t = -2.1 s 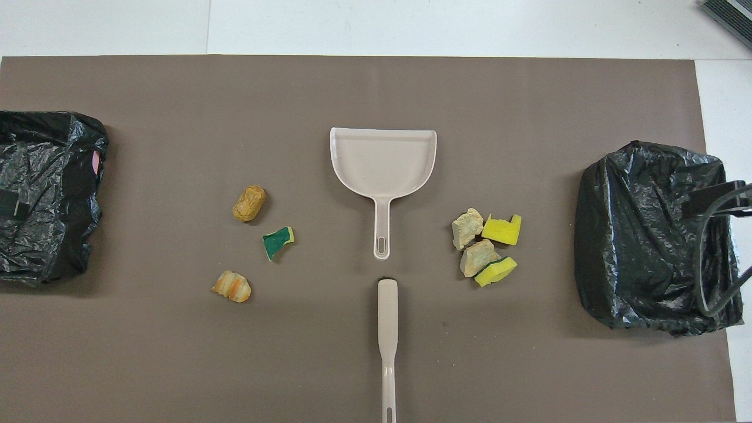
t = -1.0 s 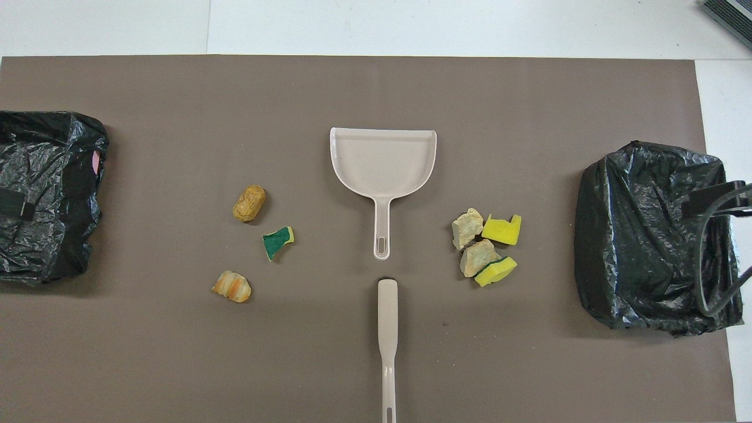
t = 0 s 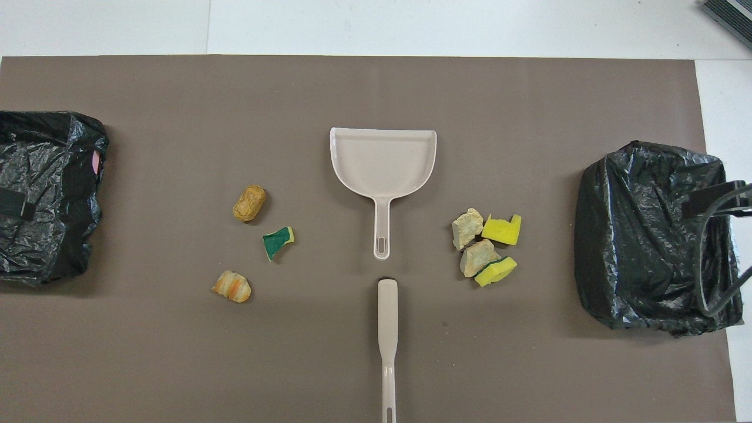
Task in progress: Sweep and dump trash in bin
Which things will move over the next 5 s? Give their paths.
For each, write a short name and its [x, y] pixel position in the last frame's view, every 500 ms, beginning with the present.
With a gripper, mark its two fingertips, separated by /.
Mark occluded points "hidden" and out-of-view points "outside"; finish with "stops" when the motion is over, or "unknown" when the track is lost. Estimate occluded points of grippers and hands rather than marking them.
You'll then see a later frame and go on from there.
robot's left gripper: [25, 211]/outside [25, 211]/outside [25, 211]/outside [35, 212]/outside [138, 239]/[70, 223] [275, 291]/[213, 277] [366, 333]/[313, 325] [400, 362]/[352, 359] [413, 385]/[366, 383] [410, 388]/[365, 386] [404, 388]/[369, 386]

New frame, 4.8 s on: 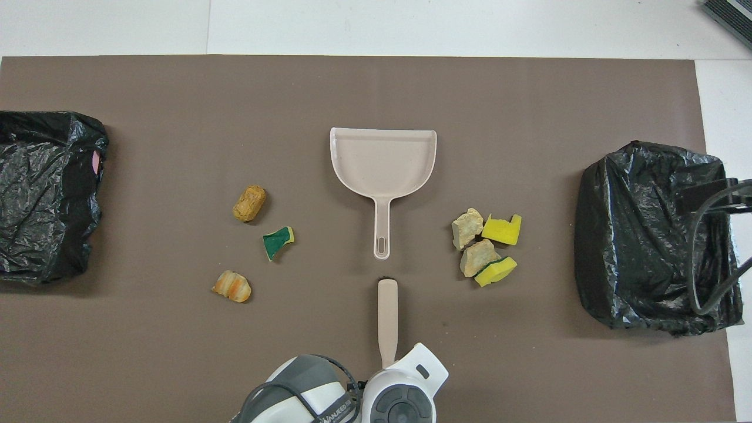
beige dustpan: [383, 174] [383, 174] [383, 174] [383, 174] [383, 174] [383, 174] [383, 174] [383, 174] [383, 174] [383, 175] [400, 185]
beige hand brush: [388, 349] [386, 349] [383, 349] [372, 349] [299, 318] [233, 295] [187, 293] [170, 311] [168, 326] [195, 331] [227, 314]
robot's left gripper: [409, 388]/[365, 386] [396, 387]/[376, 386] [388, 386]/[376, 385] [358, 385]/[345, 384] [308, 356]/[294, 356] [241, 322]/[226, 324] [201, 320]/[187, 325] [182, 346]/[167, 352] [203, 355]/[189, 362] [232, 356]/[219, 363] [251, 338]/[239, 344]
robot's right gripper: outside/[683, 206] outside/[683, 206] [746, 204]/[676, 206] [621, 176]/[559, 177] [504, 180]/[453, 174] [429, 211]/[383, 202] [402, 224]/[360, 217] [403, 230]/[364, 224] [392, 229]/[377, 226] [404, 226]/[389, 228] [466, 222]/[453, 233]

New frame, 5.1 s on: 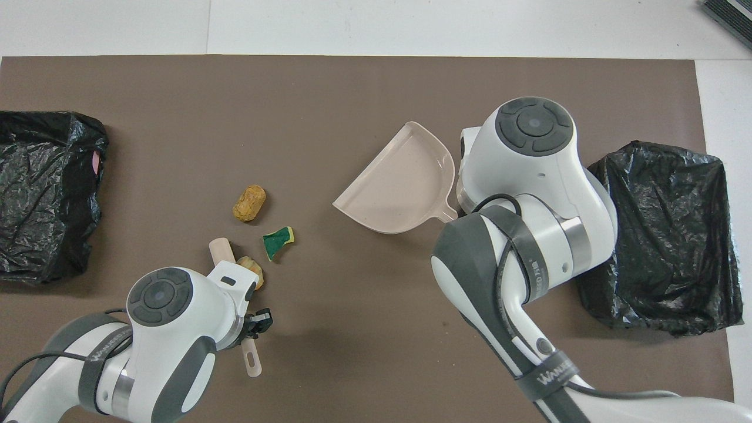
beige dustpan: [408, 189] [412, 206] [403, 223] [395, 231] [391, 235] [391, 235] [391, 235] [391, 235] [385, 236] stops
beige hand brush: [236, 305] [249, 293] [263, 284] [295, 284] [335, 287] [353, 270] [281, 240] [234, 223] [218, 230] [259, 250] [319, 274]
golden brown nugget: [249, 203] [249, 203] [249, 203] [249, 203] [249, 203] [249, 203] [249, 203] [249, 203] [249, 203] [291, 213] [350, 224]
green and yellow sponge piece: [277, 242] [286, 235] [296, 229] [327, 227] [368, 225] [377, 223] [377, 223] [377, 223] [371, 224] [370, 224] [380, 225]
striped croissant piece: [248, 273] [269, 262] [285, 257] [318, 258] [362, 260] [378, 263] [377, 263] [377, 263] [371, 264] stops
robot's left gripper: [254, 331]/[242, 335] [262, 318]/[249, 319] [271, 316]/[258, 317] [297, 303]/[285, 303] [340, 317]/[328, 316] [361, 302]/[348, 303] [289, 274]/[276, 275] [224, 248]/[211, 250] [220, 260]/[208, 260] [263, 280]/[250, 280] [325, 308]/[312, 306]
robot's right gripper: [471, 221]/[460, 234] [482, 218]/[478, 233] [463, 228]/[461, 243] [458, 231]/[457, 246] [456, 231]/[454, 247] [456, 231]/[454, 247] [455, 231]/[454, 246] [455, 231]/[454, 246] [448, 233]/[447, 248] stops

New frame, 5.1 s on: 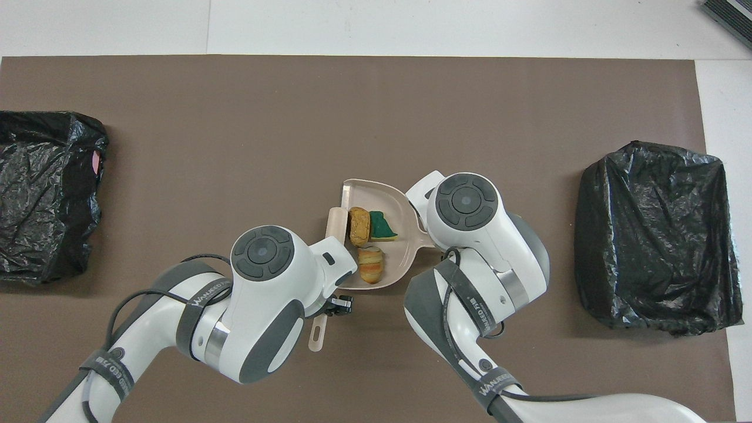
beige dustpan: [384, 236] [384, 236] [384, 236] [403, 219] [429, 187] [489, 171] [597, 180] [651, 200] [718, 219] [724, 229] [724, 229]
beige hand brush: [328, 277] [328, 279] [313, 289] [295, 322] [314, 364] [332, 384] stops
golden brown nugget: [360, 226] [356, 226] [358, 226] [374, 207] [399, 173] [458, 157] [561, 167] [613, 188] [681, 211] [661, 225] [656, 221]
green and yellow sponge piece: [382, 226] [386, 227] [387, 228] [404, 211] [430, 180] [490, 166] [594, 174] [646, 193] [720, 209] [716, 219] [706, 221]
striped croissant piece: [370, 264] [370, 264] [370, 264] [385, 246] [409, 218] [466, 205] [568, 215] [621, 234] [690, 253] [672, 264] [653, 270]
robot's left gripper: [331, 309]/[319, 307] [337, 309]/[324, 309] [319, 323]/[306, 324] [302, 351]/[288, 353] [323, 403]/[309, 404] [341, 421]/[328, 422] outside outside [348, 419]/[312, 422] [338, 376]/[292, 377] [296, 281]/[247, 283]
robot's right gripper: [449, 233]/[447, 248] [449, 233]/[447, 248] [449, 233]/[448, 248] [467, 220]/[464, 235] [492, 193]/[487, 209] [568, 180]/[563, 198] [704, 192]/[701, 211] outside outside outside outside

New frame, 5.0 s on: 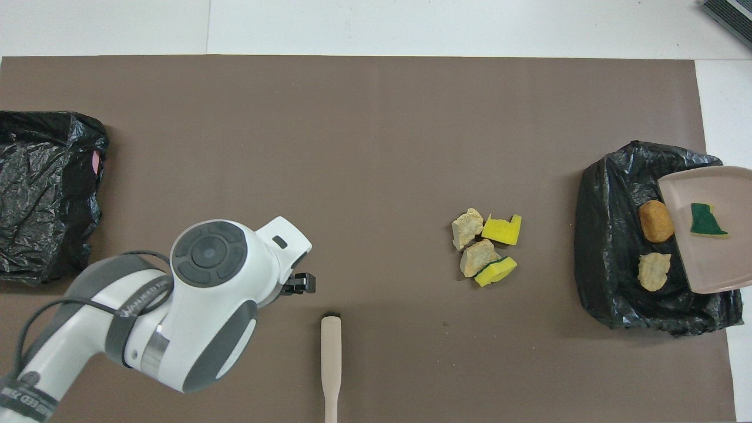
beige dustpan: [724, 229] [724, 229] [727, 224] [729, 217] [711, 207] [702, 207] [725, 213] [687, 202] [611, 186] [492, 178] [467, 177]
green and yellow sponge piece: [706, 221] [707, 221] [712, 216] [715, 210] [682, 200] [661, 199] [674, 206] [676, 208] [676, 208] hidden [676, 208]
striped croissant piece: [653, 270] [650, 286] [652, 288] [652, 288] [652, 288] [652, 288] [652, 288] hidden hidden hidden [652, 288]
robot's left gripper: [297, 282]/[247, 284] [223, 221]/[166, 222] [102, 205]/[31, 200] [72, 205]/outside [73, 211]/outside [80, 216]/[5, 210] [73, 215]/outside [67, 215]/outside [65, 216]/outside [65, 208]/outside [67, 209]/outside
robot's right gripper: outside outside outside outside outside outside outside outside [742, 175]/[739, 198] [546, 197]/[535, 213] [426, 209]/[410, 217]

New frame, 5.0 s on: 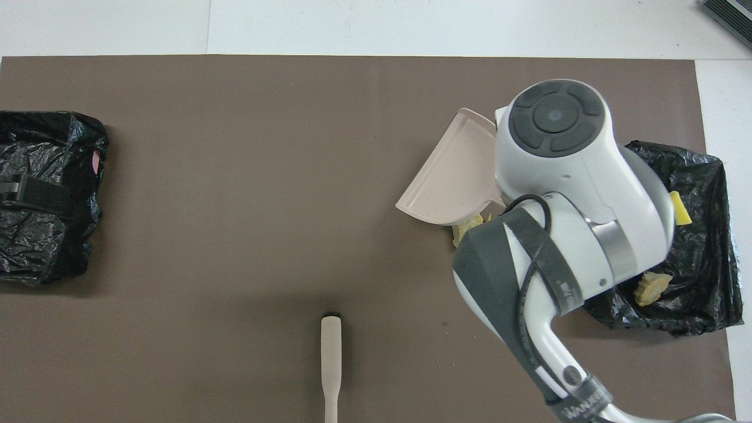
beige dustpan: [469, 177] [348, 179] [330, 179] [323, 169] stops
robot's left gripper: [67, 209]/outside [68, 209]/outside [69, 209]/outside [76, 202]/[2, 195] [101, 197]/[31, 187] [144, 189]/[80, 176] [201, 183]/[144, 171] [262, 189]/[210, 183] [315, 198]/[267, 198] [336, 212]/[294, 212] [342, 216]/[304, 217]
robot's right gripper: [426, 209]/[411, 217] [359, 223]/[342, 225] [334, 222]/[318, 222] [330, 218]/[314, 218] [341, 214]/[303, 213] [367, 201]/[317, 197] [388, 274]/[335, 272] [397, 360]/[345, 360] [373, 399]/[323, 399] [361, 408]/[314, 406] outside

